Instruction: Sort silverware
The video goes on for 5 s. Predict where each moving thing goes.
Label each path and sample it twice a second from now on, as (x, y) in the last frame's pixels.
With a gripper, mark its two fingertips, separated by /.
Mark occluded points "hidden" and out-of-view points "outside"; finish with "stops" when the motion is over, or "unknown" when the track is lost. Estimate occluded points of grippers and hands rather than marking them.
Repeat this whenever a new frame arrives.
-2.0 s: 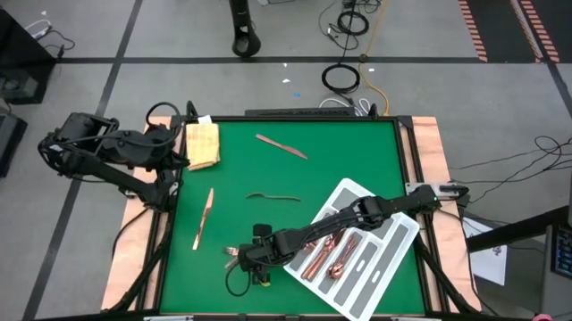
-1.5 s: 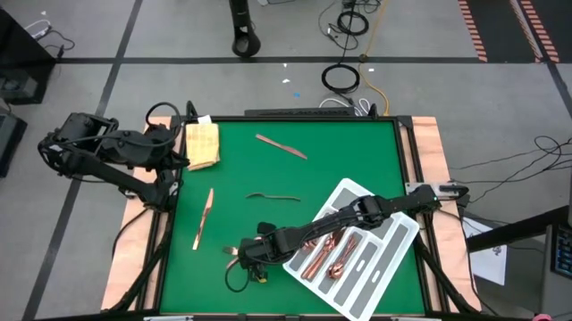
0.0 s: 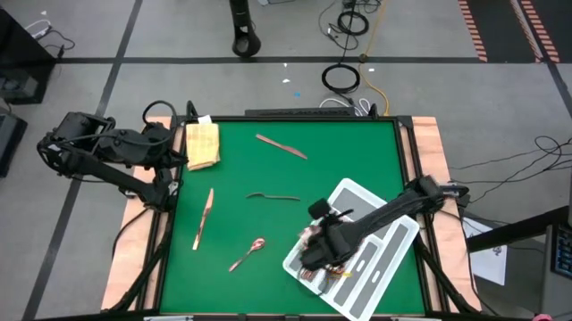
robot's right gripper: (330, 218)/(330, 218) (328, 225)/(328, 225) (324, 235)/(323, 234) (328, 233)/(324, 226) (329, 212)/(328, 209) (325, 210)/(325, 210) (326, 214)/(326, 214) (323, 218)/(323, 218) (317, 225)/(317, 225) (270, 235)/(269, 229) (272, 196)/(273, 186)

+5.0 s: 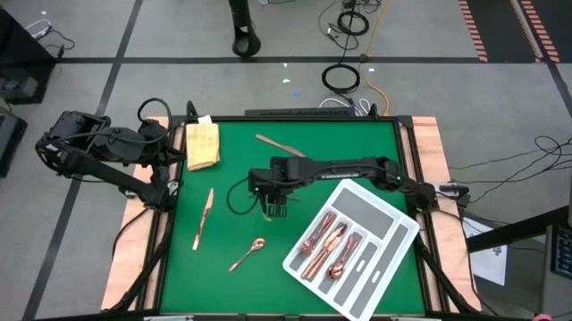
copper fork: (273, 196) (273, 196) (273, 200) (294, 208) (310, 220) (316, 233) (314, 238) stops
robot's left gripper: (187, 156)/(187, 158) (186, 156)/(187, 158) (185, 155)/(186, 157) (183, 154)/(184, 156) (182, 153)/(182, 155) (182, 152)/(182, 154) (182, 152)/(182, 154) (182, 152)/(182, 154) (183, 152)/(184, 154) (199, 170)/(200, 172) (202, 207)/(203, 207)
robot's right gripper: (272, 196)/(273, 186) (272, 201)/(273, 193) (273, 201)/(274, 201) (273, 192)/(273, 192) (309, 222)/(309, 222) (319, 235)/(319, 235) (320, 240)/(320, 240) (320, 240)/(318, 238) (311, 240)/(306, 234) (311, 226)/(309, 216) (327, 204)/(327, 193)

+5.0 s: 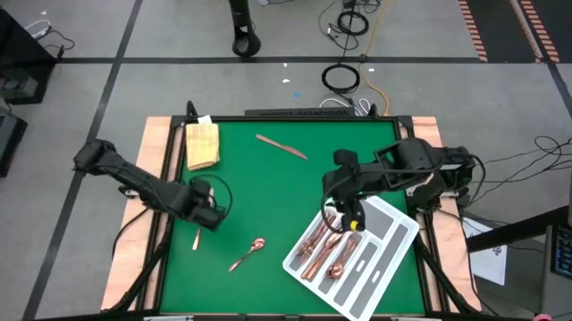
copper knife: (204, 218) (204, 218) (204, 218) (204, 218) (204, 218) (204, 218) (205, 218) (212, 214) (239, 212) (246, 211) (246, 211)
robot's left gripper: (202, 207)/(203, 207) (202, 223)/(203, 223) (208, 225)/(209, 226) (203, 229)/(205, 230) (201, 229)/(203, 230) (199, 222)/(208, 226) (204, 219)/(208, 221) (207, 218)/(208, 219) (238, 214)/(239, 214) (249, 210)/(249, 210) (232, 206)/(232, 206)
robot's right gripper: (327, 204)/(327, 193) (331, 215)/(329, 203) (333, 218)/(330, 207) (334, 222)/(331, 210) (334, 222)/(331, 210) (334, 222)/(331, 210) (336, 226)/(333, 215) (340, 234)/(337, 222) (339, 232)/(335, 220) (331, 213)/(328, 202) (326, 213)/(323, 203)

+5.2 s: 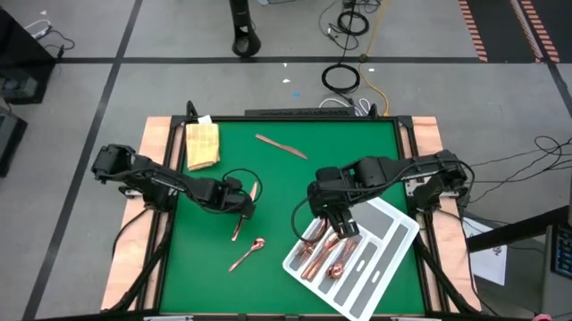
copper knife: (246, 211) (257, 214) (303, 223) (302, 223) (299, 221) (296, 220) (291, 208) (290, 202) (290, 199) (291, 195) (282, 195)
robot's left gripper: (238, 206)/(238, 206) (259, 208)/(259, 208) (262, 199)/(262, 199) (229, 184)/(233, 187) (223, 182)/(226, 185) (220, 180)/(224, 183) (215, 179)/(219, 182) stops
robot's right gripper: (327, 215)/(324, 205) (328, 216)/(325, 206) (316, 215)/(314, 205) (289, 228)/(287, 213) (291, 231)/(293, 218) (297, 222)/(298, 218) (280, 206)/(280, 206) (281, 194)/(282, 191) (287, 204)/(292, 193) (292, 200)/(293, 199) (277, 192)/(277, 191)

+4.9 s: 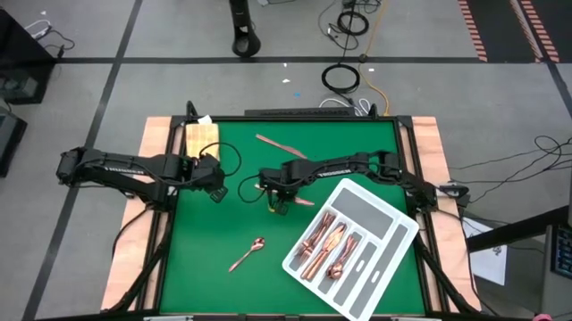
copper knife: (285, 195) (268, 196) (268, 196) (272, 196) (280, 202) stops
robot's left gripper: (213, 177)/(216, 180) (213, 177)/(216, 180) (206, 175)/(210, 179) (206, 174)/(210, 178) (208, 173)/(211, 176) (227, 163)/(229, 167) (250, 179)/(250, 184) (256, 185)/(256, 189) (255, 186)/(255, 190) (255, 186)/(256, 190) (254, 180)/(254, 185)
robot's right gripper: (282, 194)/(282, 194) (264, 186)/(265, 185) (260, 198)/(264, 189) (270, 202)/(271, 201) (271, 195)/(271, 194) (293, 205)/(293, 204) (290, 211)/(291, 205) (280, 210)/(281, 202) (272, 206)/(275, 197) (280, 202)/(282, 198) (280, 203)/(280, 203)

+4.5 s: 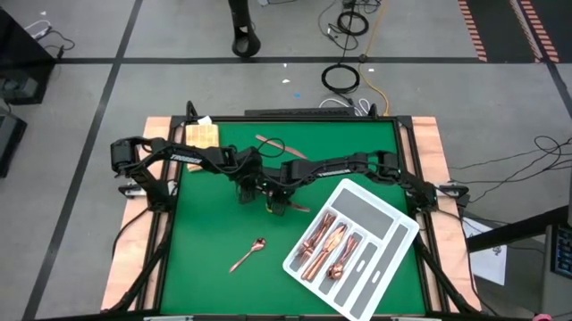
robot's left gripper: (255, 186)/(256, 190) (254, 180)/(254, 185) (247, 173)/(248, 178) (244, 169)/(245, 173) (243, 180)/(244, 183) (244, 182)/(245, 185) (247, 182)/(247, 185) (245, 181)/(246, 184) (244, 178)/(244, 181) (245, 180)/(245, 183) (243, 185)/(243, 186)
robot's right gripper: (280, 202)/(282, 198) (280, 203)/(280, 203) (272, 198)/(272, 197) (271, 193)/(272, 192) (269, 194)/(271, 187) (268, 197)/(270, 191) (273, 200)/(273, 198) (272, 199)/(272, 199) (266, 195)/(266, 195) (272, 195)/(272, 194) (271, 195)/(272, 191)

